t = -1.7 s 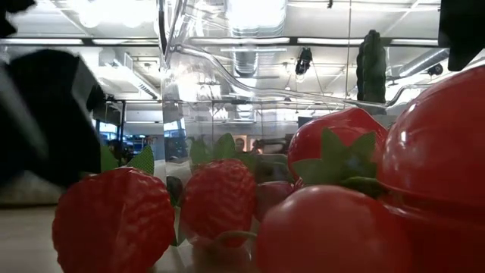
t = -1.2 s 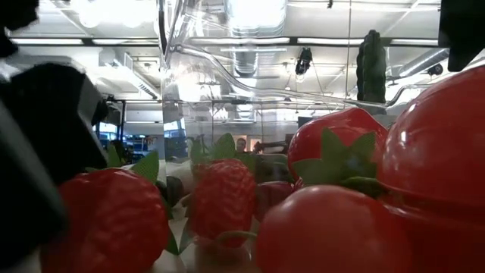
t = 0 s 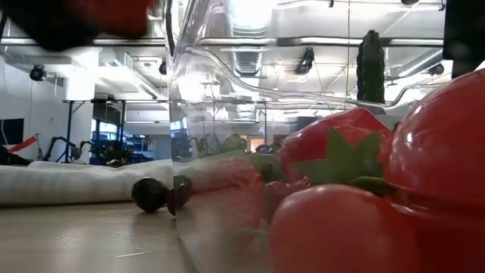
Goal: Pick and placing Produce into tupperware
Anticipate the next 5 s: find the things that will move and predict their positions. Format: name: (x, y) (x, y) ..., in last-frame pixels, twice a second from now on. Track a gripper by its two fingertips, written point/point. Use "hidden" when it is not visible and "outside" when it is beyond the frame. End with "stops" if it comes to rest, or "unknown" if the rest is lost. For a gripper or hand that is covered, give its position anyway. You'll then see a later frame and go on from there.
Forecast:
red strawberry: (105, 6) (180, 75) (254, 144) (314, 199) stops
robot's left gripper: (146, 44)/outside outside (194, 3)/outside (118, 62)/(97, 31) (120, 41)/(109, 18) (100, 74)/(95, 63) (93, 94)/(87, 85) (92, 105)/(86, 100) (96, 103)/(89, 99) stops
robot's right gripper: (451, 61)/(458, 79) (451, 61)/(458, 79) (459, 60)/(465, 79) (442, 63)/(452, 80) (341, 86)/(359, 94) (296, 120)/(313, 125) (284, 149)/(301, 149) (282, 154)/(305, 155) (280, 167)/(302, 166) (284, 175)/(302, 175) (279, 164)/(295, 166)

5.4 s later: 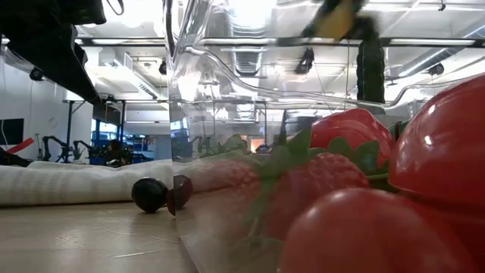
red strawberry: (314, 199) (314, 199) (349, 203) stops
clear plastic container: (329, 148) (329, 148) (353, 146) stops
green and yellow vegetable: (333, 21) (453, 21) (423, 144) stops
robot's left gripper: (99, 103)/(96, 99) (118, 105)/(121, 99) (126, 107)/(134, 97) (127, 107)/(135, 98) (126, 108)/(133, 100) (127, 106)/(131, 97) (164, 143)/(149, 136) (163, 168)/(135, 162) (162, 181)/(140, 183) (164, 194)/(140, 201) (163, 198)/(144, 205)
robot's right gripper: (312, 33)/(321, 54) outside/(460, 42) outside/(478, 94) (290, 63)/(303, 81) (262, 144)/(275, 147) (258, 161)/(270, 160) (256, 131)/(270, 134) (263, 124)/(277, 127) stops

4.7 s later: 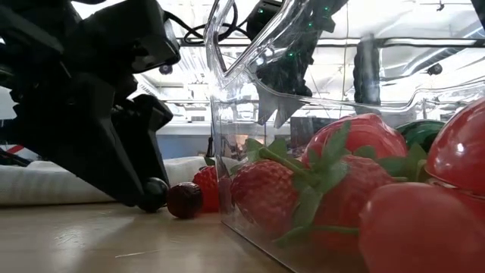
red strawberry: (348, 202) (348, 202) (348, 202) (348, 202) (361, 203) stops
dark round berry: (152, 195) (154, 190) (156, 187) hidden (299, 138) (287, 156) (277, 170) stops
red strawberry: (211, 188) (211, 188) (208, 188) (200, 187) (194, 186) stops
robot's left gripper: (165, 193)/(141, 200) (161, 198)/(148, 203) (165, 184)/(153, 186) outside outside (188, 16)/outside (147, 42)/(147, 33) (132, 58)/(136, 52) (139, 53)/(147, 47) (146, 60)/(155, 54) (148, 61)/(157, 55)
robot's right gripper: (263, 124)/(277, 127) (262, 124)/(276, 127) (262, 124)/(276, 127) (256, 121)/(270, 125) (251, 118)/(266, 123) (249, 117)/(264, 122) (243, 113)/(258, 119) (233, 103)/(255, 120) (244, 122)/(267, 137) (256, 139)/(282, 148) (253, 160)/(280, 168)

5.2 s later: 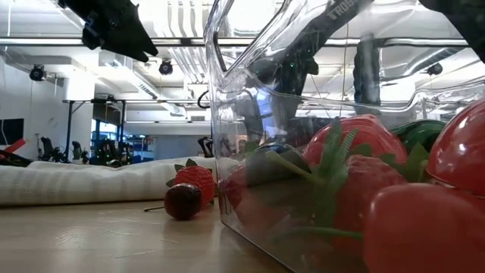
dark round berry: (277, 174) (277, 174) (277, 174) (277, 174) (277, 174) (277, 174) (278, 175) (279, 186) (283, 209) stops
orange toy produce: hidden hidden hidden hidden hidden (297, 67) (380, 8) hidden hidden hidden hidden
robot's right gripper: (252, 160)/(278, 169) (247, 164)/(271, 172) (249, 171)/(271, 177) (253, 175)/(274, 181) (253, 168)/(270, 175) (280, 58)/(293, 79) outside/(415, 28) outside (439, 15)/(452, 51) (429, 11)/(445, 50) (347, 32)/(375, 61)

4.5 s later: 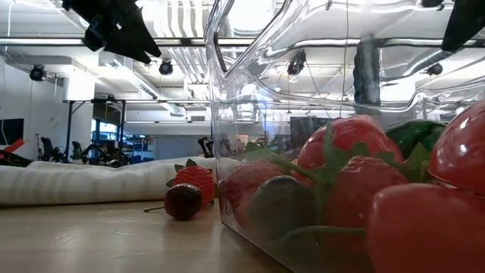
red strawberry: (194, 186) (194, 186) (194, 186) (194, 186) (194, 186) (194, 186) (194, 186) (194, 186) (195, 186) (199, 162) (203, 124)
dark red cherry with stem: (183, 202) (183, 202) (183, 202) (183, 202) (183, 202) (183, 202) (183, 202) (183, 202) (182, 203) (176, 205) (170, 206)
robot's left gripper: (151, 62)/(160, 57) (151, 62)/(160, 56) (151, 62)/(160, 56) (152, 62)/(161, 55) (176, 56)/(184, 38) (139, 129)/(105, 115) (179, 125)/(137, 110) (206, 147)/(166, 147) (217, 178)/(182, 186) (211, 181)/(194, 186) (219, 75)/(209, 72)
robot's right gripper: (429, 11)/(445, 50) (347, 32)/(375, 61) (335, 38)/(364, 65) (330, 46)/(360, 71) (330, 47)/(360, 71) (330, 26)/(360, 55) (358, 23)/(384, 51) (363, 26)/(388, 52) stops

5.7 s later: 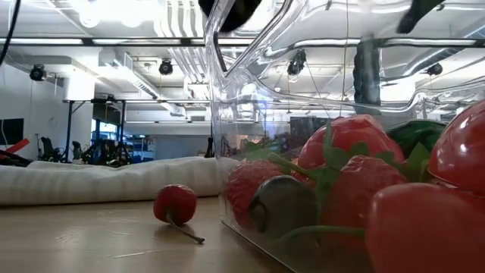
robot's left gripper: outside outside outside (151, 77)/(141, 58) (117, 119)/(105, 108) (119, 112)/(105, 99) (119, 112)/(105, 99) (119, 112)/(106, 99) (122, 111)/(110, 100) (123, 111)/(110, 100) (134, 102)/(123, 88)
robot's right gripper: (364, 5)/(393, 35) outside/(416, 24) outside/(411, 26) (332, 69)/(357, 85) (311, 127)/(333, 135) (312, 171)/(335, 170) (298, 172)/(323, 172) (305, 179)/(328, 179) (309, 180)/(328, 180) (306, 127)/(323, 135) outside

